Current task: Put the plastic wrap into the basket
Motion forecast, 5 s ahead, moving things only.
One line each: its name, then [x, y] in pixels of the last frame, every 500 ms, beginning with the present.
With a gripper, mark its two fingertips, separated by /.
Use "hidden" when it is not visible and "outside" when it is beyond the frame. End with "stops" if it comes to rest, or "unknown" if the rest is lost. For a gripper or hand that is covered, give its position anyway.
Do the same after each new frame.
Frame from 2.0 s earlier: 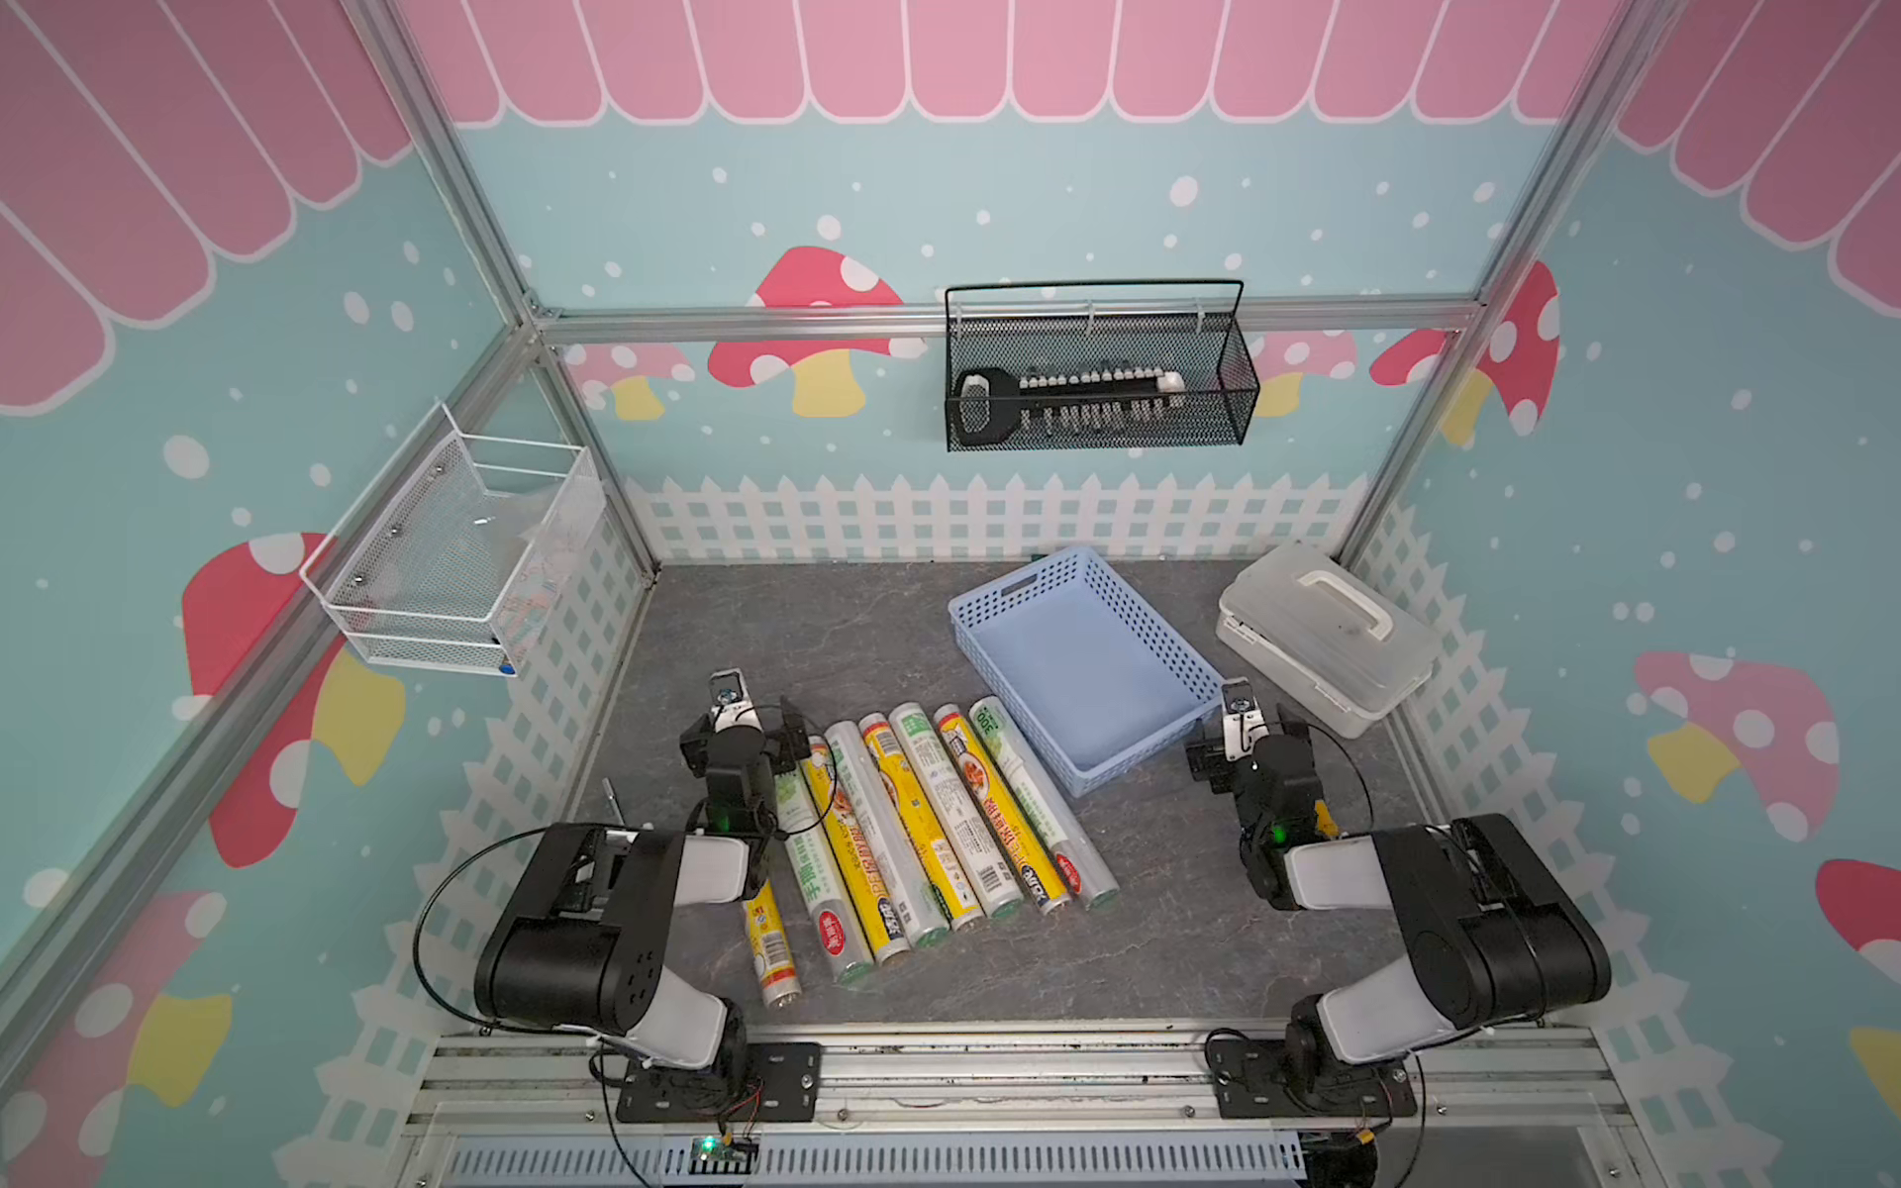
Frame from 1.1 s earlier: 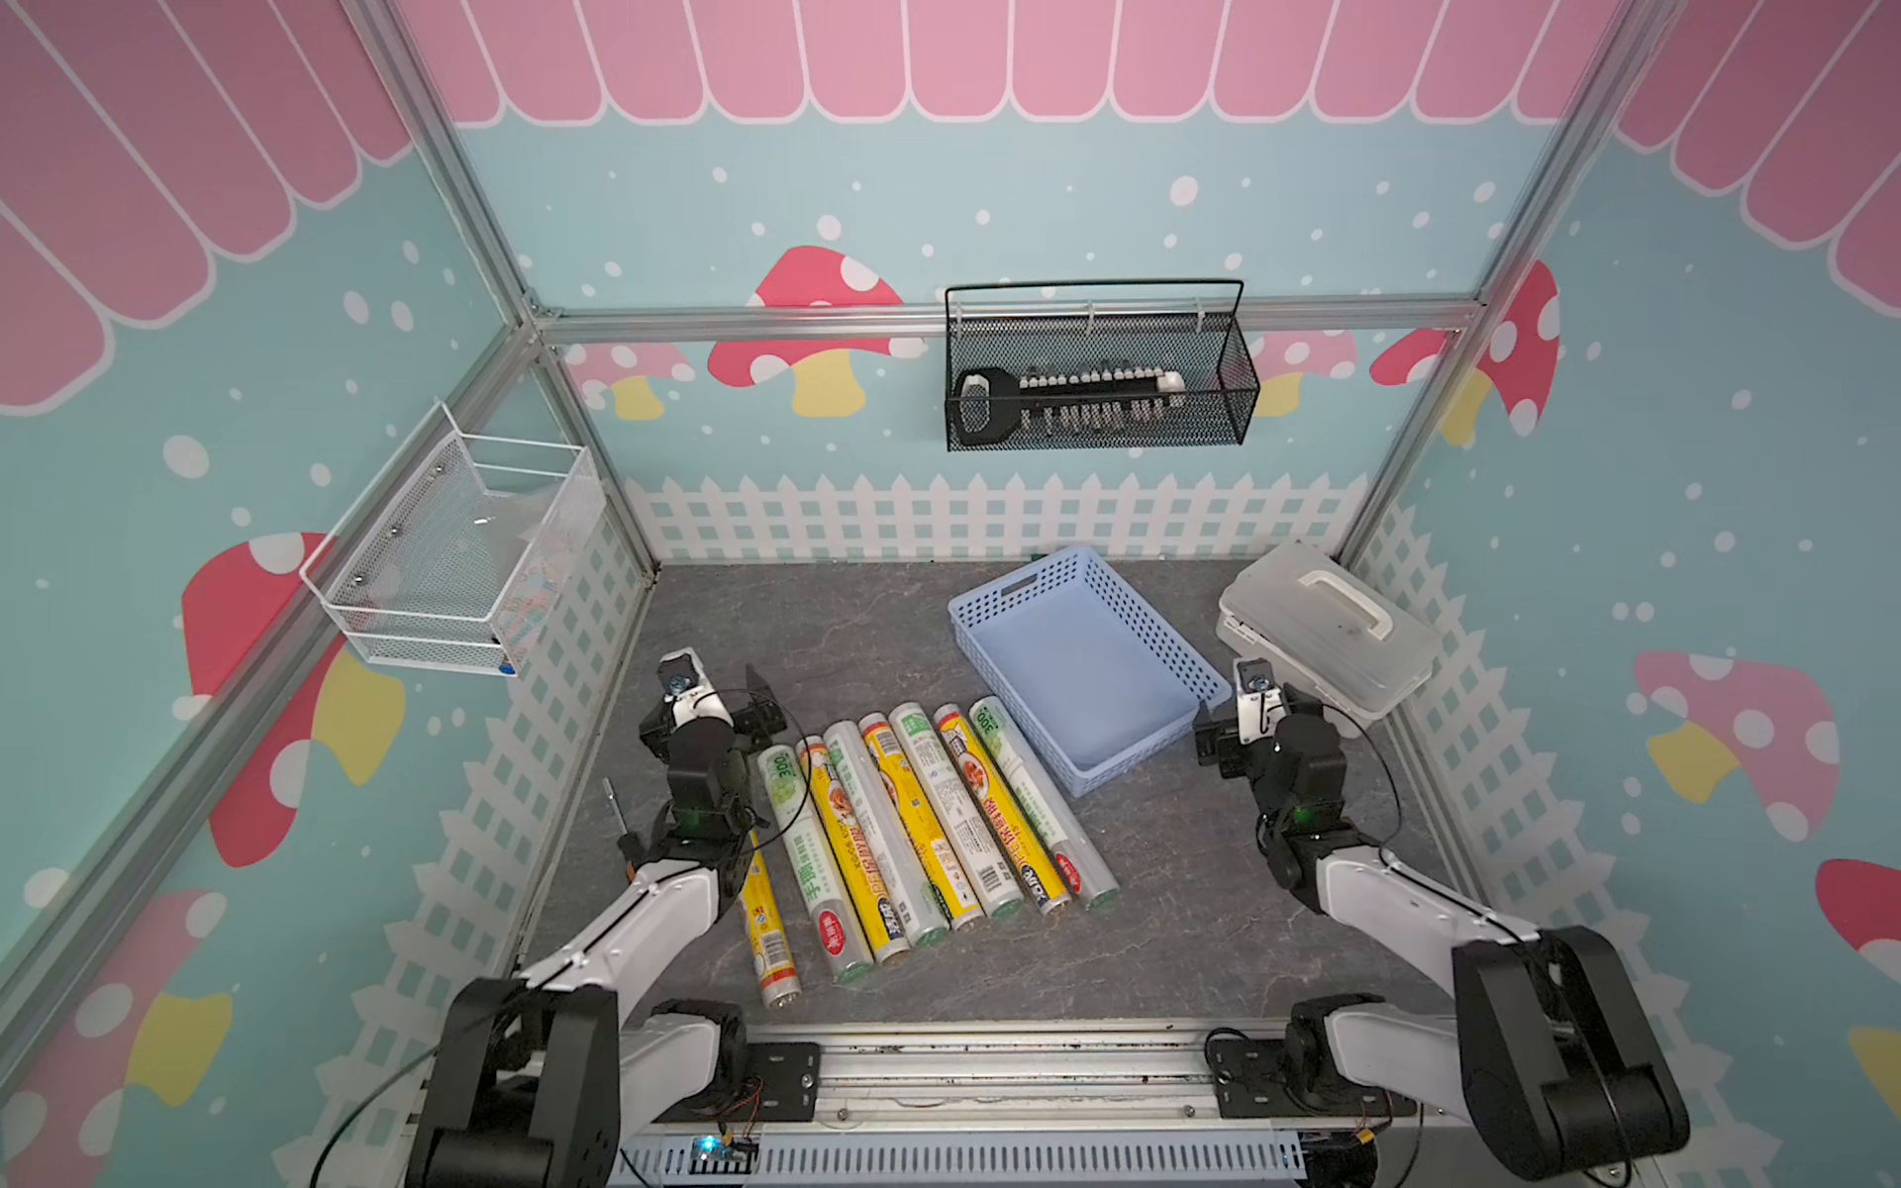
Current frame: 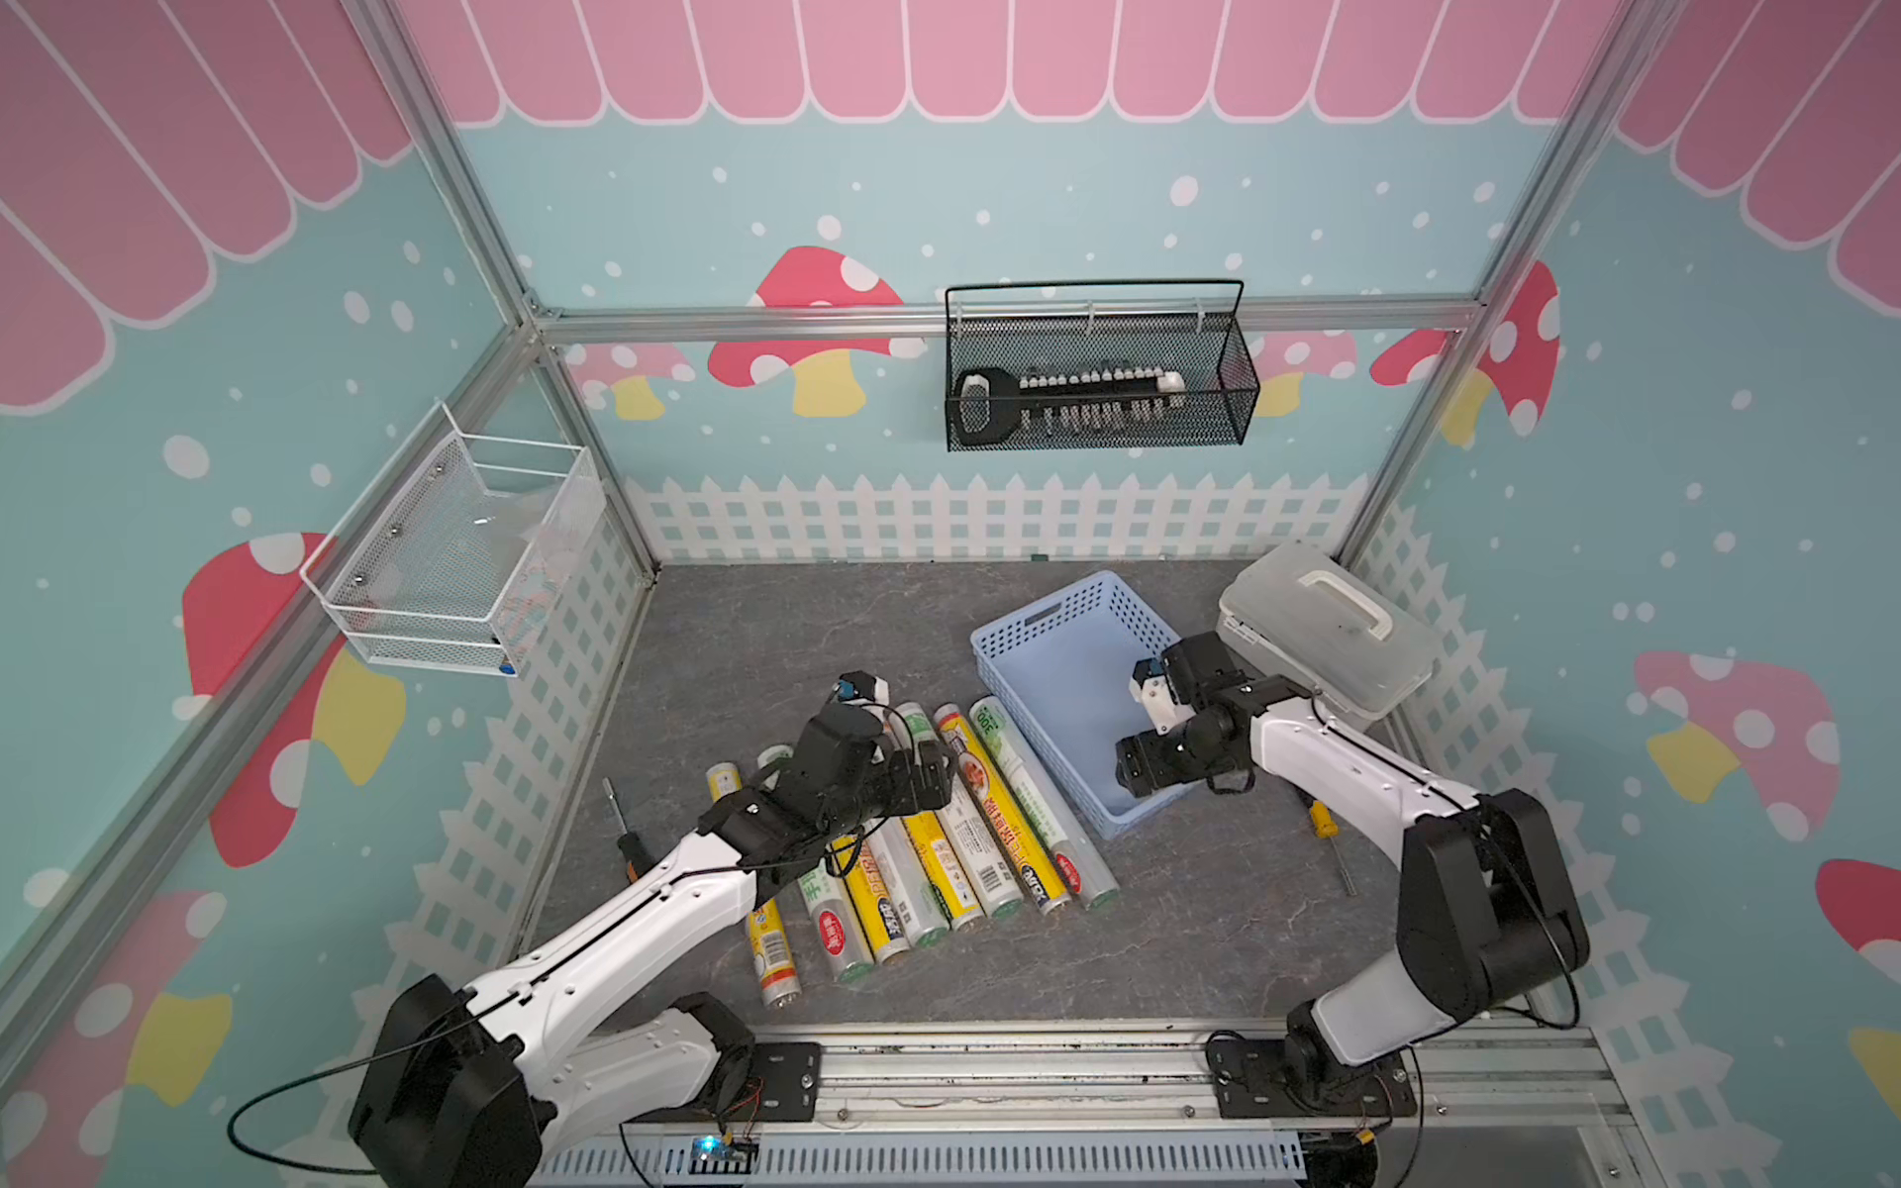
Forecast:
blue plastic basket: [1102, 698] [1170, 799] [1170, 797] [1168, 795] [1133, 773] [1126, 769] [1126, 779] [1128, 780] [1129, 781] [1137, 781] [1148, 783]
yellow plastic wrap roll: [751, 882] [751, 882] [751, 882] [751, 882] [747, 882] [762, 868] [755, 848] stops
robot's left gripper: [887, 767]/[955, 759] [923, 753]/[992, 750] [917, 755]/[987, 748] [747, 782]/[811, 737] [699, 832]/[754, 774] [742, 815]/[793, 763] [734, 766]/[789, 718] [770, 741]/[834, 702] [942, 762]/[1004, 756] [962, 759]/[1006, 753] [974, 760]/[1010, 755]
robot's right gripper: [1122, 780]/[1180, 764] [1135, 886]/[1193, 881] [1086, 846]/[1135, 838] [1023, 833]/[1069, 831] [992, 801]/[1040, 809] [1011, 843]/[1062, 847] [990, 834]/[1043, 848] [1100, 765]/[1163, 766] [1190, 747]/[1264, 742] [1211, 765]/[1284, 765] [1232, 768]/[1303, 779]

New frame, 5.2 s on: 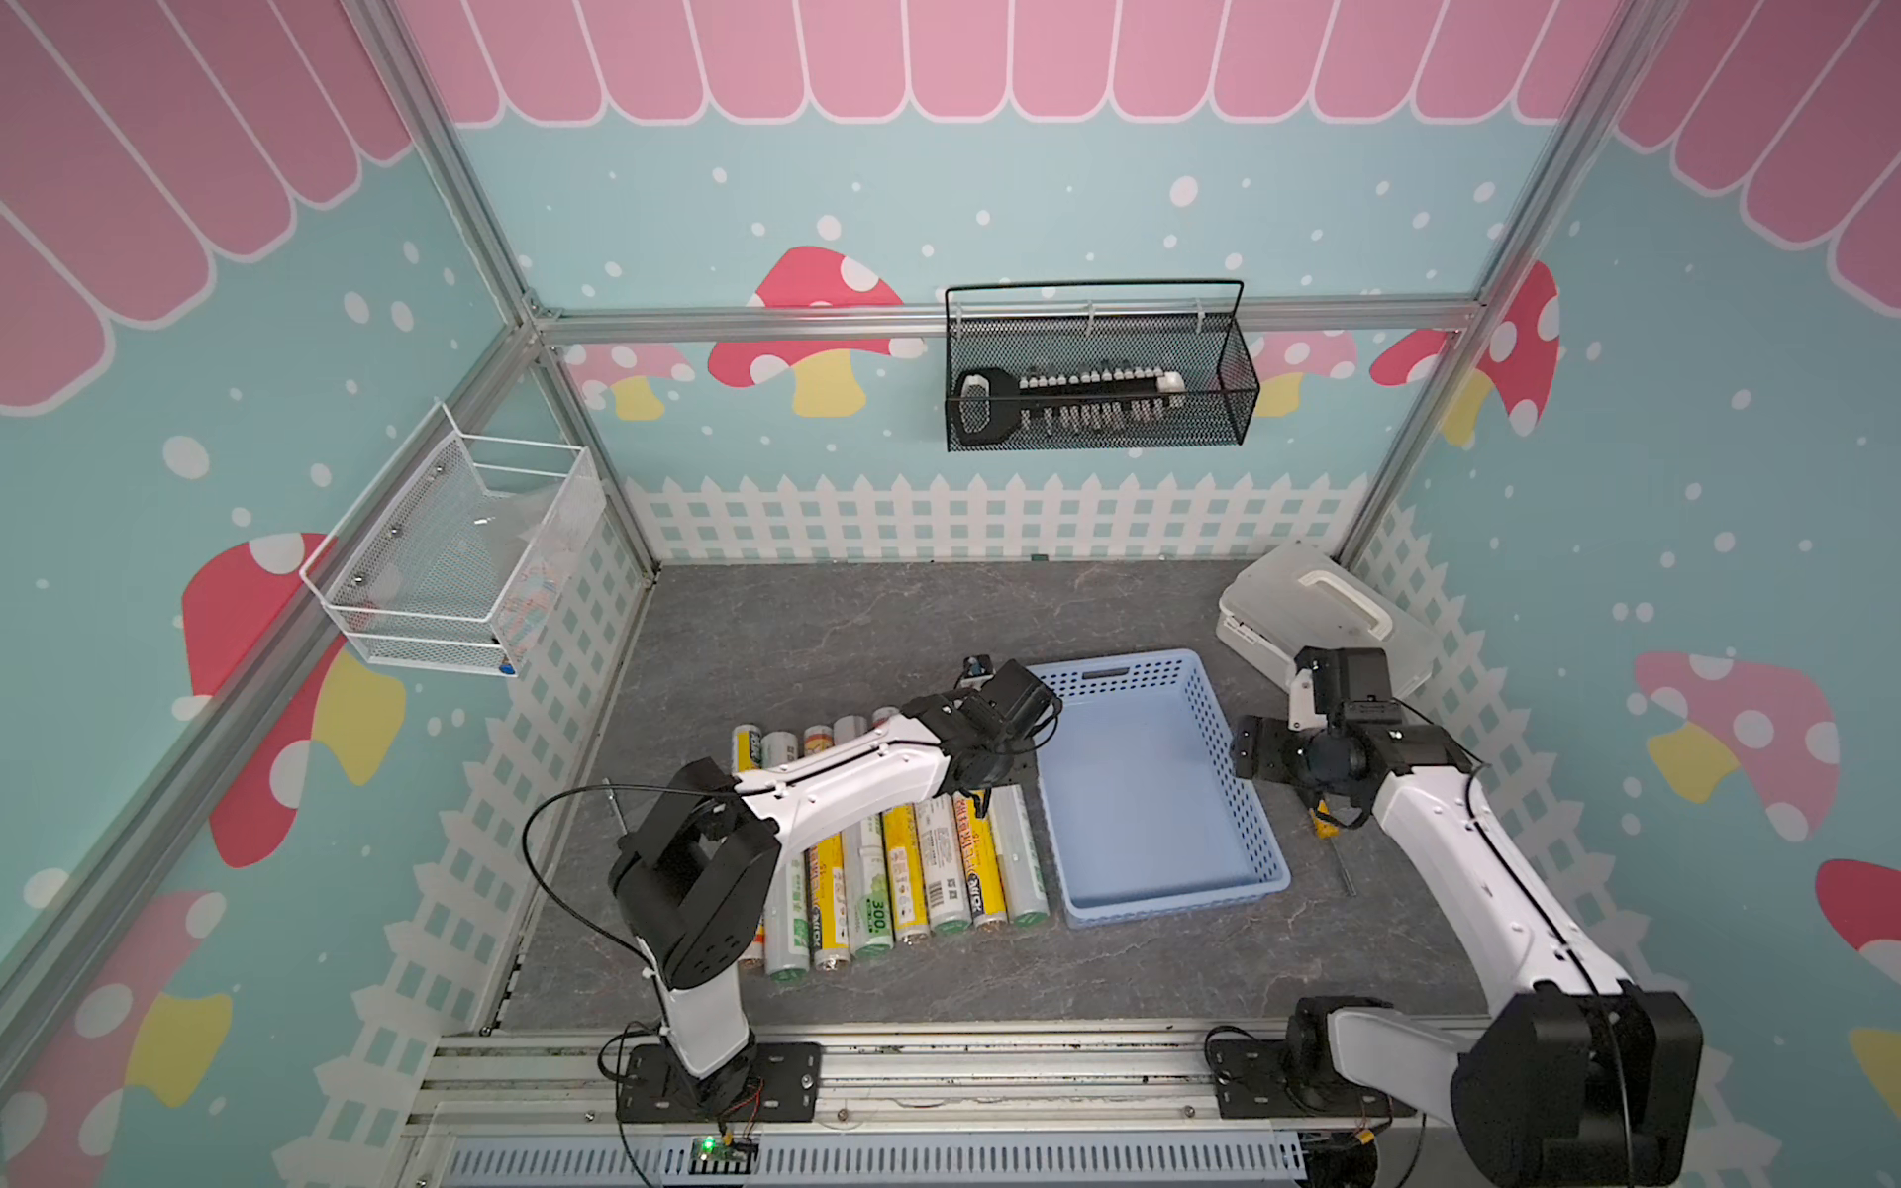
green-label plastic wrap roll: [1007, 808] [1007, 808] [1008, 808] [1010, 808] [1010, 758] [1065, 764] [1134, 782] [1168, 785] stops
robot's left gripper: [990, 763]/[1021, 758] [986, 780]/[1022, 774] [987, 788]/[1024, 782] [991, 794]/[1024, 789] [987, 745]/[1022, 736] [1067, 737]/[1102, 728] [1147, 765]/[1180, 756] [1164, 773]/[1197, 762] [1161, 773]/[1192, 761] [1160, 779]/[1202, 762] [1146, 742]/[1194, 728]
robot's right gripper: [1234, 749]/[1308, 761] [1213, 740]/[1282, 752] [1203, 743]/[1270, 754] [1208, 749]/[1282, 761] [1196, 751]/[1263, 765] [1176, 761]/[1232, 780] [1220, 753]/[1291, 773] [1211, 769]/[1280, 788] stops

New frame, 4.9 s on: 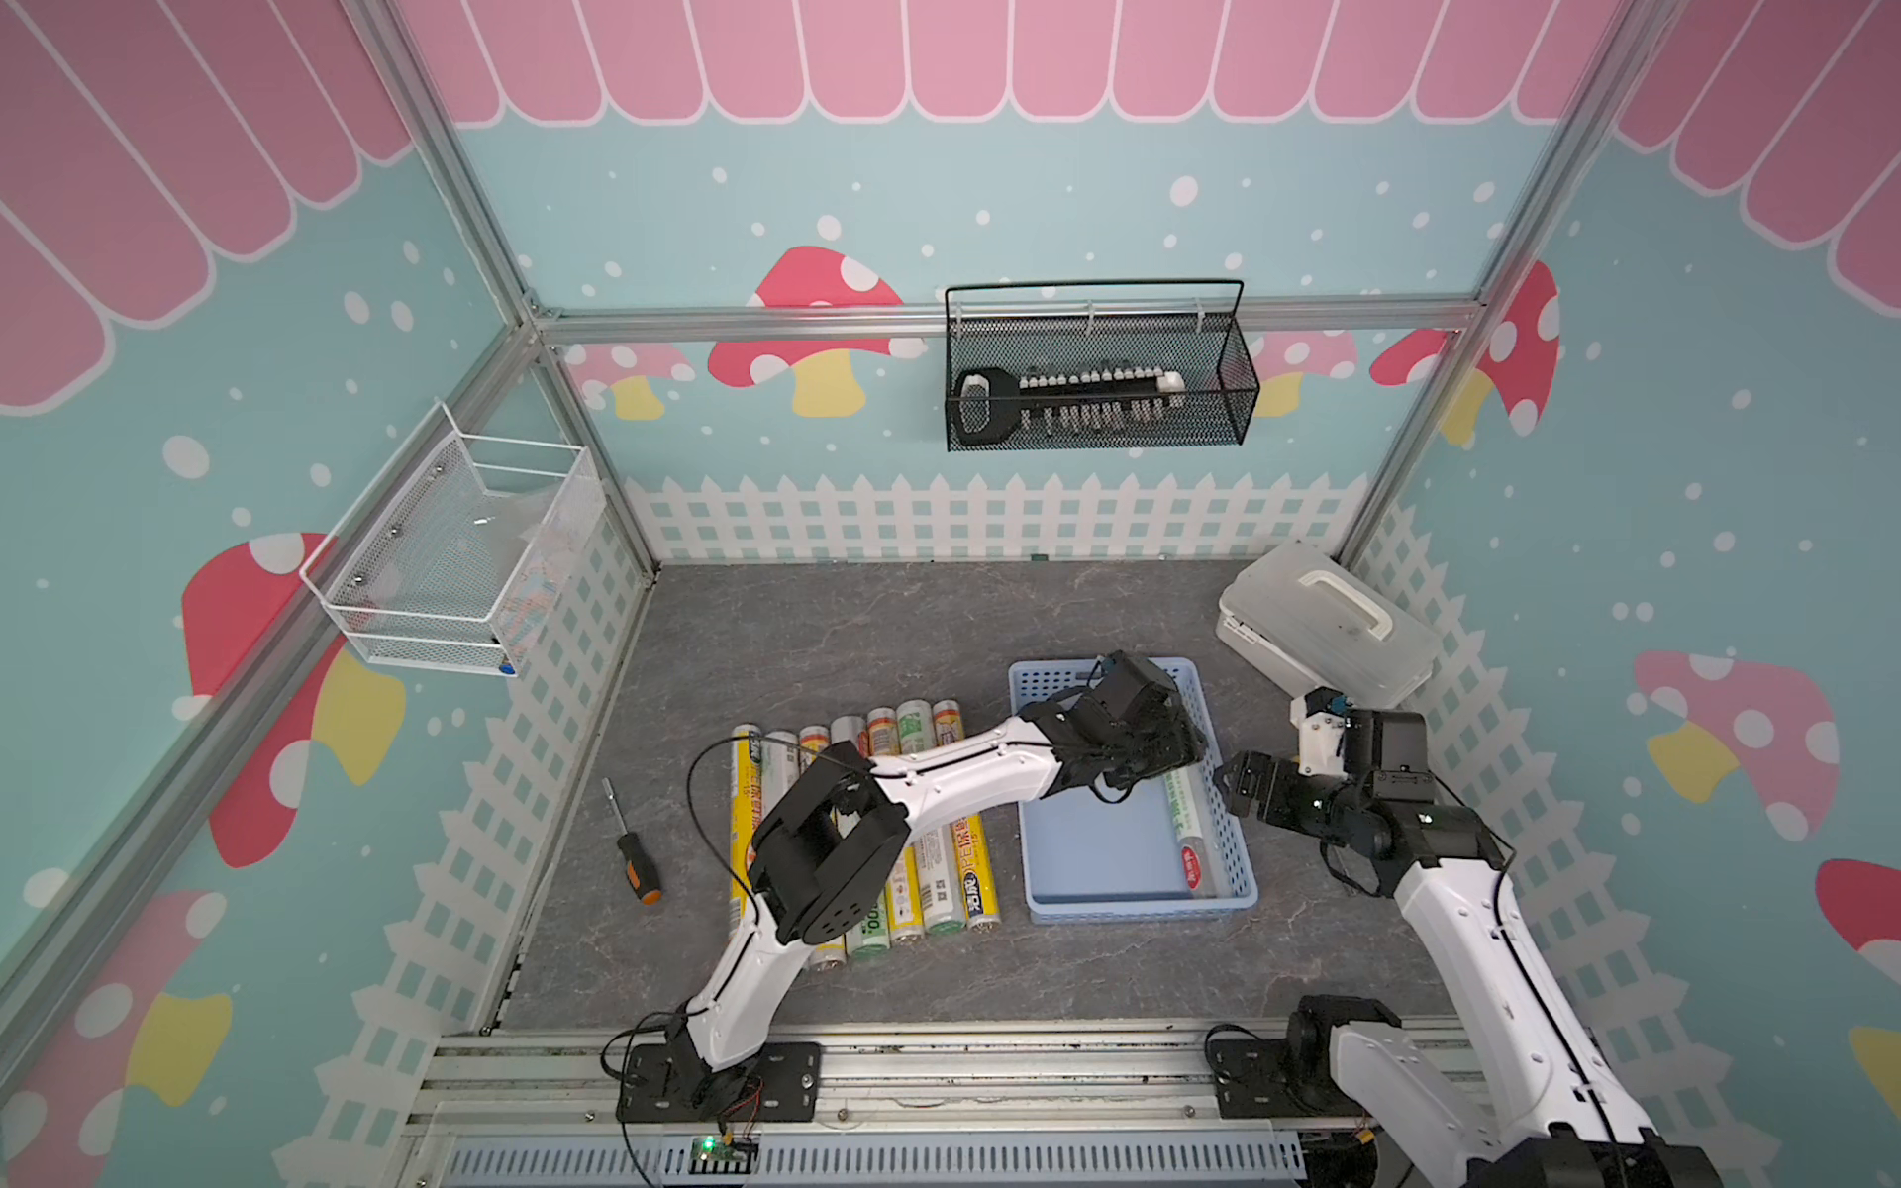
yellow plastic wrap roll: [965, 811] [965, 811] [965, 811] [965, 811] [966, 811] [977, 808] [977, 788] [1084, 748] [1127, 762] [1145, 785] [1150, 791]
robot's left gripper: [1158, 759]/[1204, 742] [1033, 659]/[1075, 653] [902, 753]/[941, 744] [919, 787]/[953, 782] [950, 788]/[983, 785] [957, 793]/[991, 790] [966, 782]/[991, 780] [1077, 703]/[1104, 698] [1129, 743]/[1153, 736] [1135, 760]/[1158, 753] [1140, 775]/[1162, 766]
robot's right gripper: [1216, 775]/[1287, 794] [1178, 764]/[1228, 772] [1049, 760]/[1096, 744] [1044, 772]/[1100, 749] [1062, 774]/[1126, 752] [1067, 775]/[1135, 754] [1101, 759]/[1178, 741] [1190, 735]/[1268, 743] [1192, 753]/[1263, 768] [1188, 776]/[1258, 790] [1184, 783]/[1253, 796]

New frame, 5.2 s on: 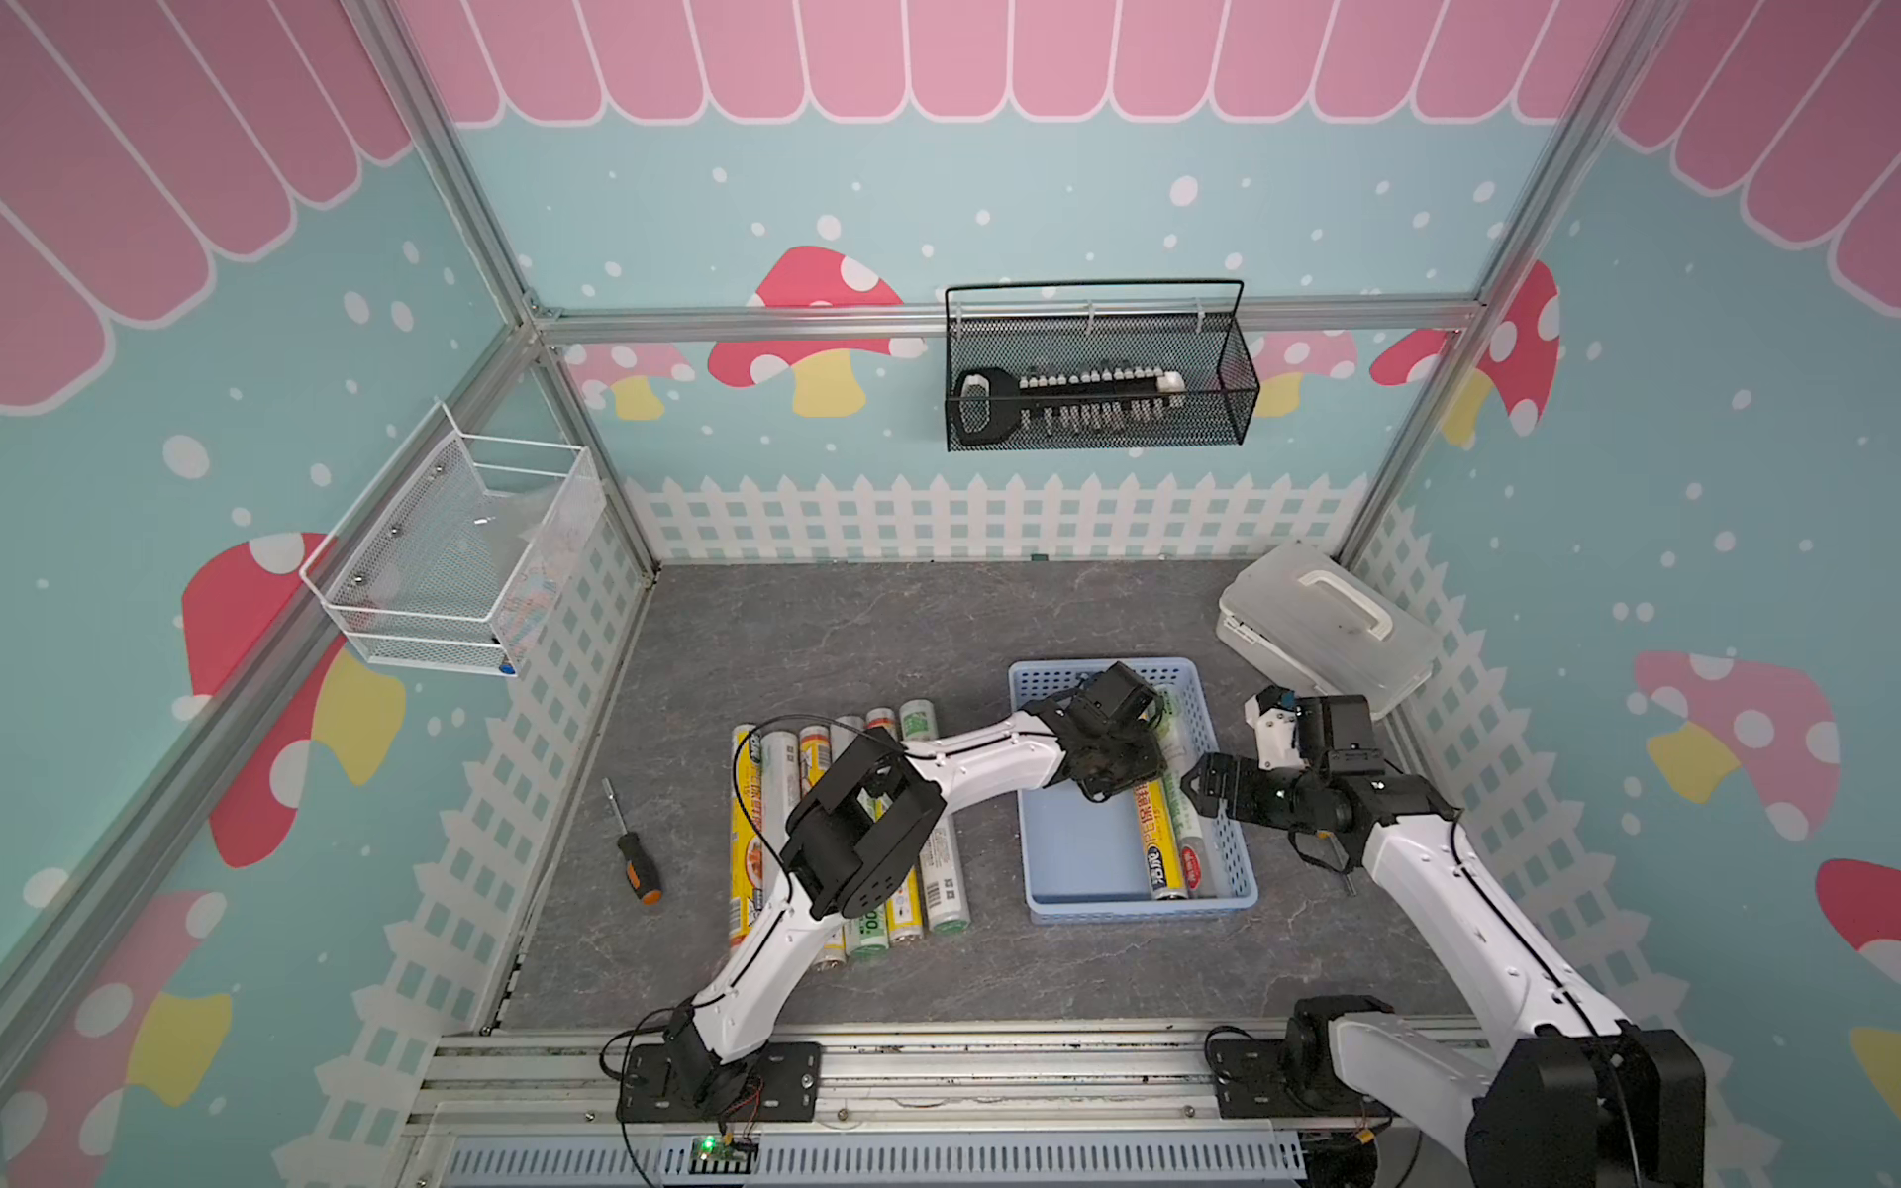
white plastic wrap roll: [933, 817] [933, 817] [933, 817] [933, 817] [933, 817] [937, 817] [945, 817] [950, 819] [1016, 779] [1090, 752] [1120, 777]
robot's left gripper: [1140, 777]/[1163, 768] [1134, 783]/[1167, 769] [1133, 779]/[1167, 768] [1047, 740]/[1081, 732] [916, 758]/[950, 748] [906, 786]/[943, 778] [925, 793]/[962, 786] [934, 798]/[968, 794] [1000, 719]/[1037, 713] [1084, 735]/[1120, 728] [1106, 756]/[1140, 748]
robot's right gripper: [1184, 783]/[1253, 796] [1183, 787]/[1251, 800] [1183, 780]/[1251, 793] [1152, 762]/[1201, 768] [1069, 782]/[1120, 762] [1052, 785]/[1107, 764] [1056, 782]/[1116, 761] [1074, 784]/[1139, 763] [1147, 755]/[1224, 748] [1171, 767]/[1247, 768] [1178, 770]/[1251, 773]

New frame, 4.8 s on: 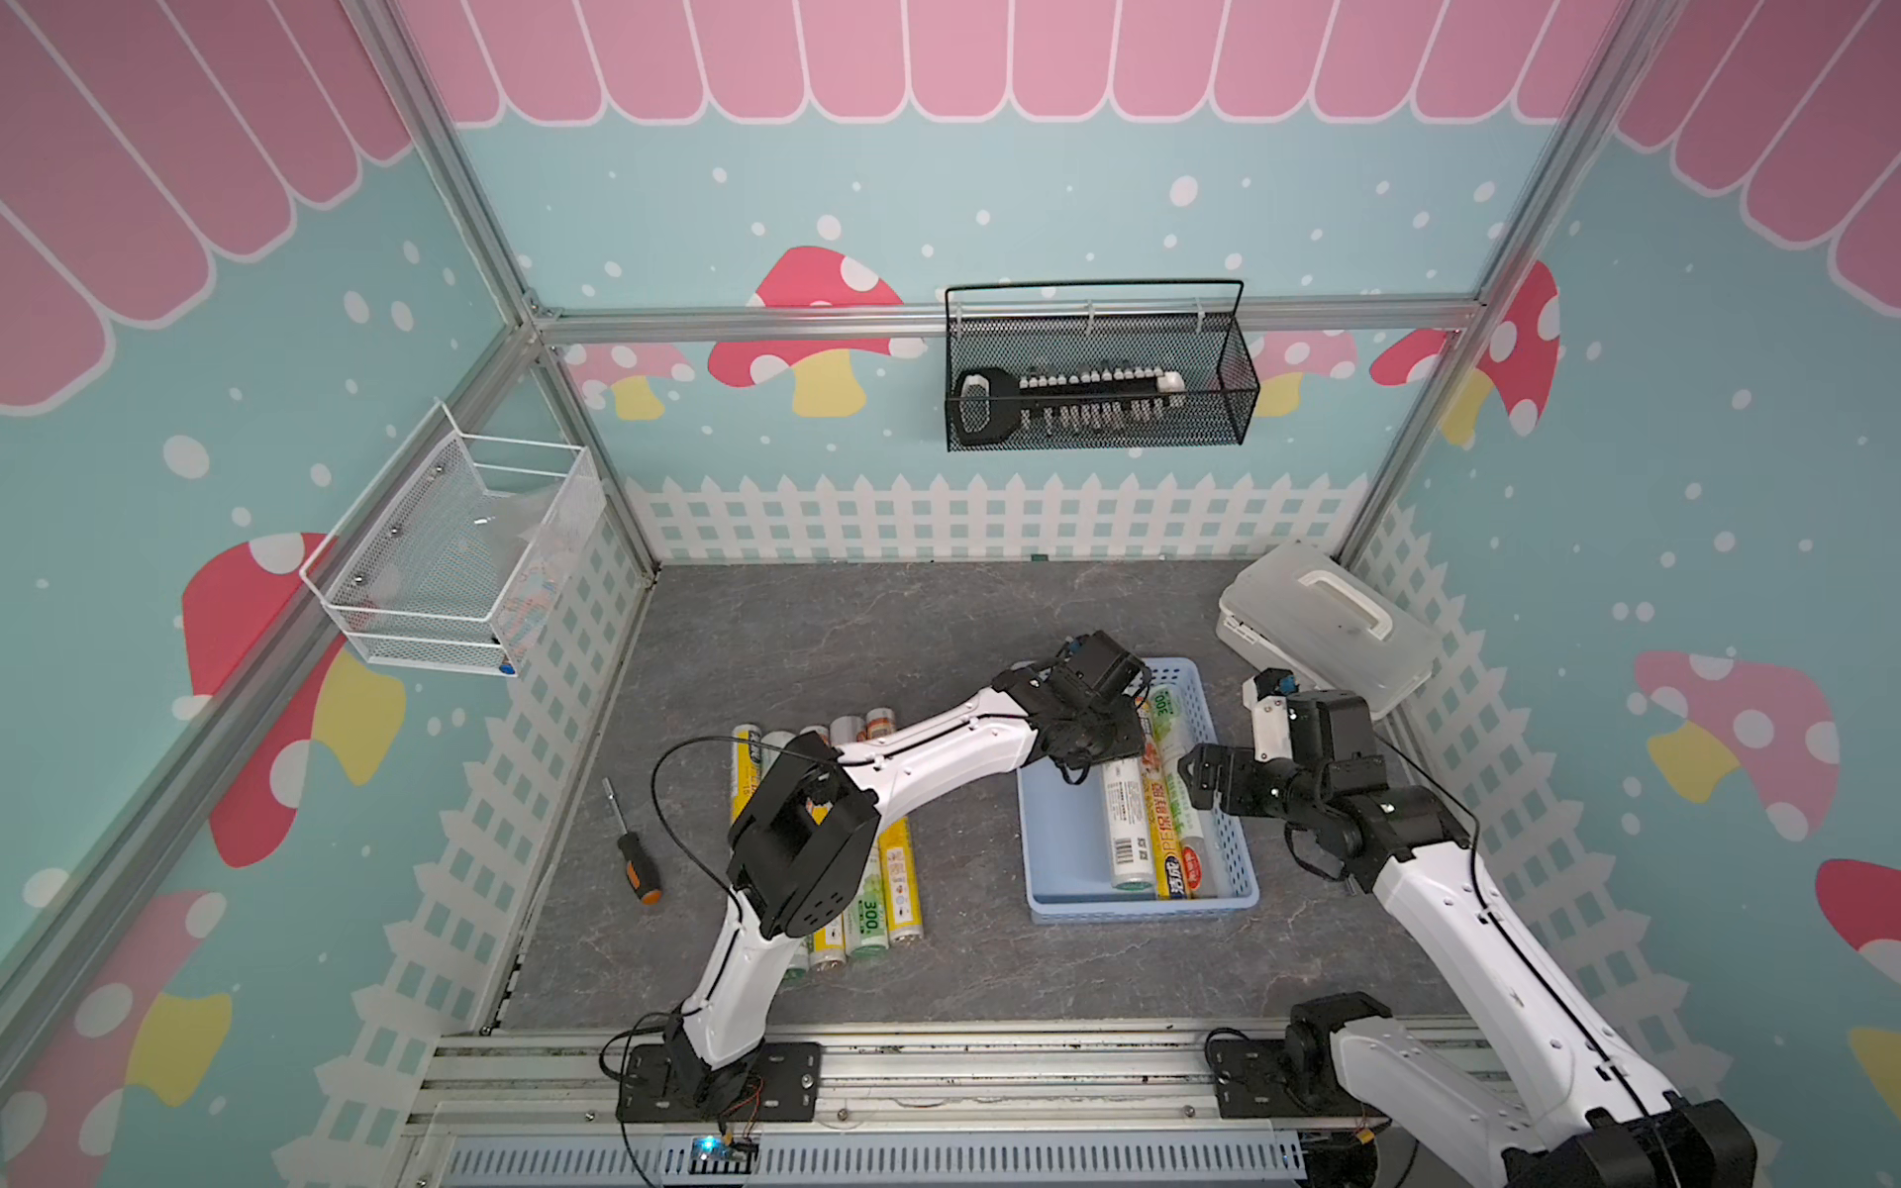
robot's left gripper: [1108, 747]/[1142, 739] [1108, 774]/[1141, 765] [1106, 782]/[1138, 772] [1098, 782]/[1137, 772] [1101, 755]/[1145, 746] [991, 735]/[1038, 729] [858, 781]/[903, 767] [835, 802]/[871, 789] [844, 809]/[876, 799] [850, 819]/[891, 808] [854, 818]/[888, 811]
robot's right gripper: [1181, 765]/[1255, 770] [1177, 779]/[1250, 781] [1175, 786]/[1248, 787] [1171, 787]/[1243, 788] [1167, 783]/[1235, 783] [1127, 765]/[1179, 757] [1045, 777]/[1097, 747] [990, 792]/[1042, 751] [968, 808]/[1019, 764] [966, 804]/[1018, 760] [991, 790]/[1051, 748]

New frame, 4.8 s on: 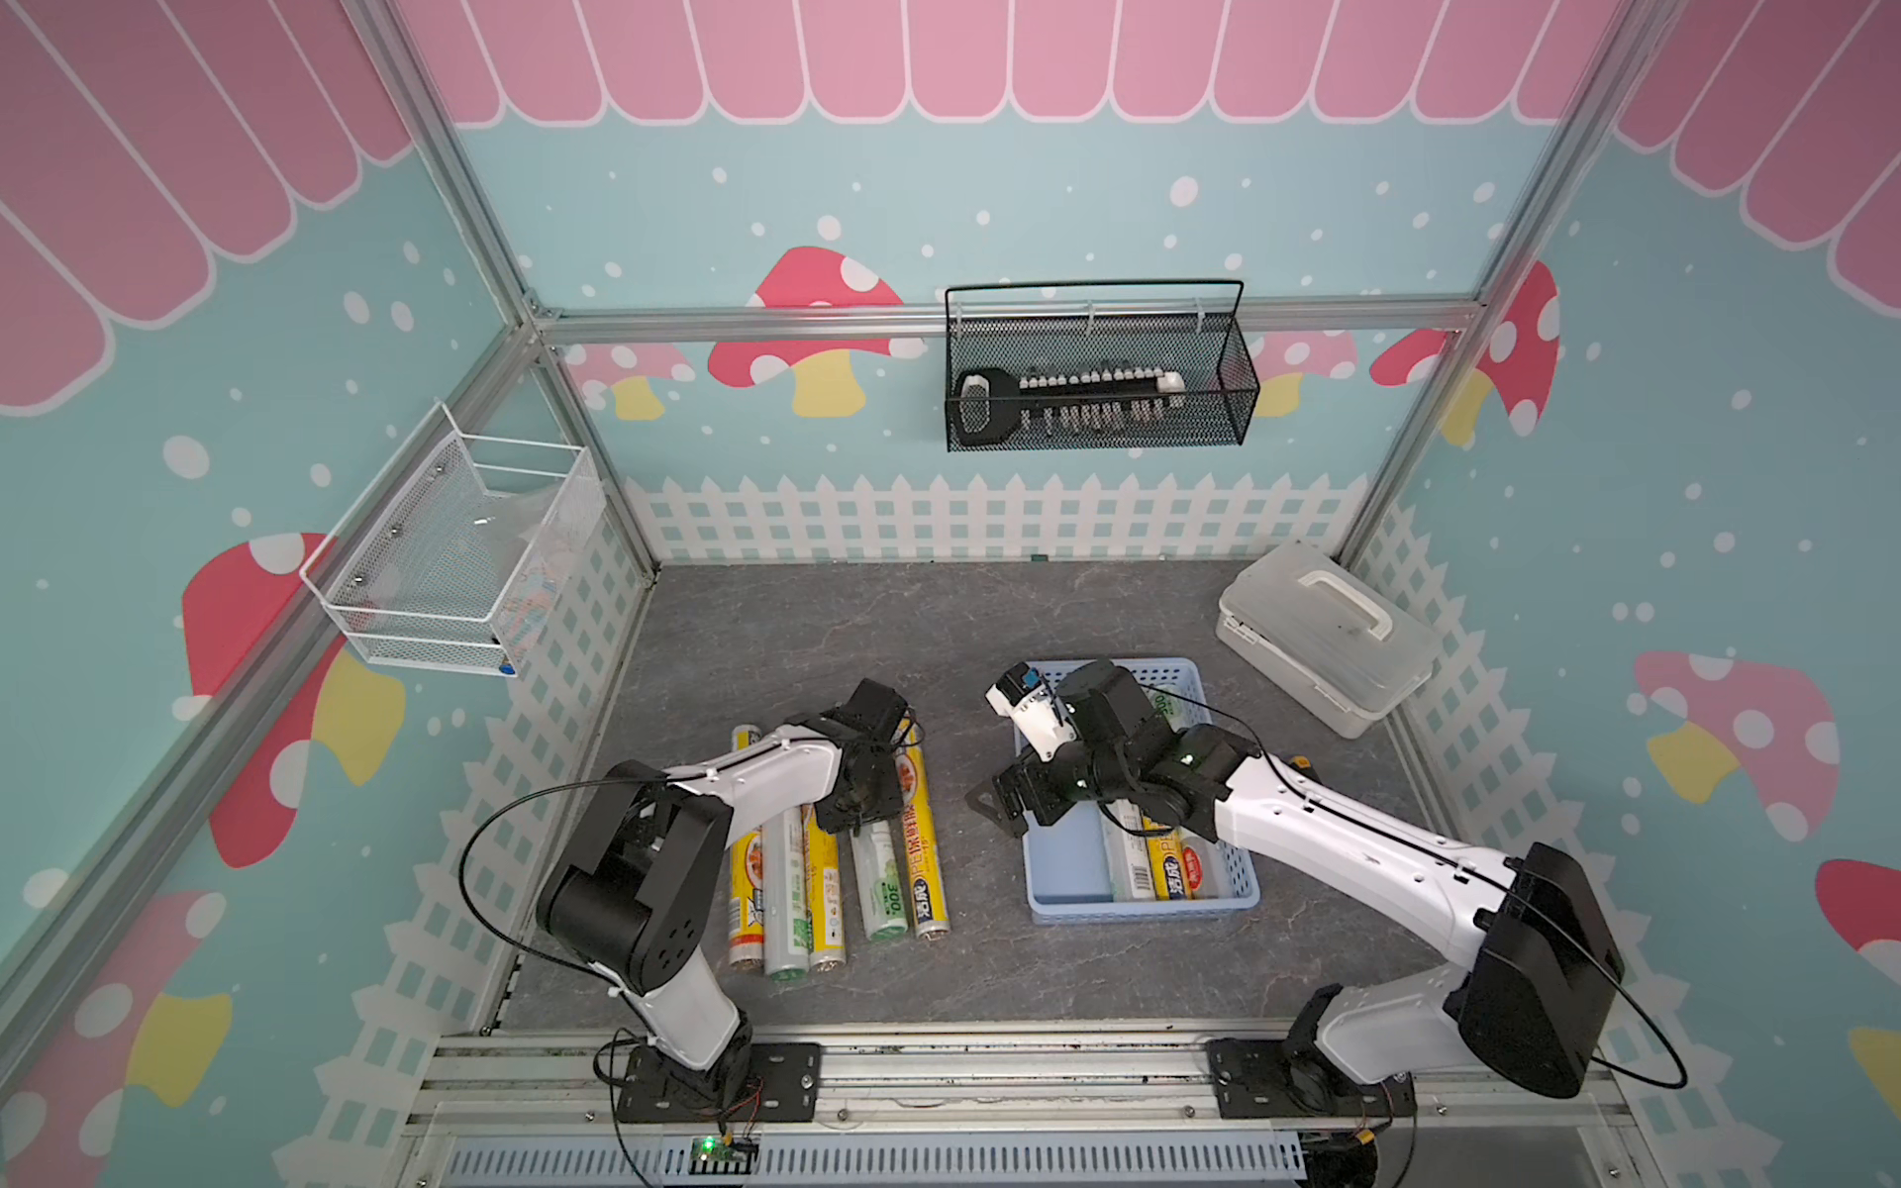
white plastic wrap roll marked 200: [870, 829] [885, 775] [1037, 737] [1084, 778] [1084, 792] stops
robot's left gripper: [854, 818]/[887, 810] [872, 769]/[907, 760] [1028, 728]/[1064, 722] [1066, 761]/[1100, 754] [1065, 780]/[1099, 775] [1061, 779]/[1100, 773] [1063, 775]/[1102, 770] [1057, 746]/[1096, 741] [867, 738]/[906, 727] [747, 826]/[781, 802] [764, 846]/[802, 822]
robot's right gripper: [969, 799]/[1024, 755] [1038, 764]/[1108, 726] [1120, 748]/[1193, 737] [1140, 762]/[1215, 749] [1133, 777]/[1206, 762] [1133, 777]/[1206, 761] [1131, 777]/[1204, 761] [1132, 764]/[1202, 747] [1024, 789]/[1076, 753] [911, 821]/[961, 768] [885, 842]/[934, 791]

